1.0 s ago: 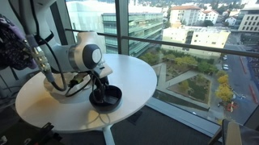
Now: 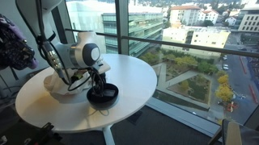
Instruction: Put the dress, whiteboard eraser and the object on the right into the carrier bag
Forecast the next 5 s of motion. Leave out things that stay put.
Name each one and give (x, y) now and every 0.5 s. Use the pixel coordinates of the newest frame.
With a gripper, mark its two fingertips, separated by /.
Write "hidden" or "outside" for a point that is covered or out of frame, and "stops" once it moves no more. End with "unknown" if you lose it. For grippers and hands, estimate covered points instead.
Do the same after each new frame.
dark whiteboard eraser: (104, 92) (88, 85) (66, 57) (46, 48) (47, 59) (50, 63) (60, 70) (66, 74) (69, 72) (70, 72) hidden
gripper: (103, 99)/(105, 93) (89, 90)/(90, 86) (68, 57)/(66, 55) (49, 51)/(46, 48) (48, 65)/(45, 59) (52, 66)/(49, 60) (66, 78)/(65, 72) (67, 78)/(64, 73) (69, 76)/(65, 72) (82, 74)/(76, 72) (78, 73)/(68, 70)

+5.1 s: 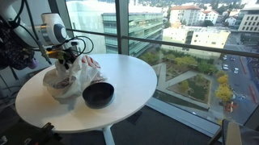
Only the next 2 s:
gripper: (79, 71)/(68, 69) (65, 68)/(53, 64) (61, 60)/(50, 55) (76, 54)/(67, 53) (85, 64)/(78, 62)

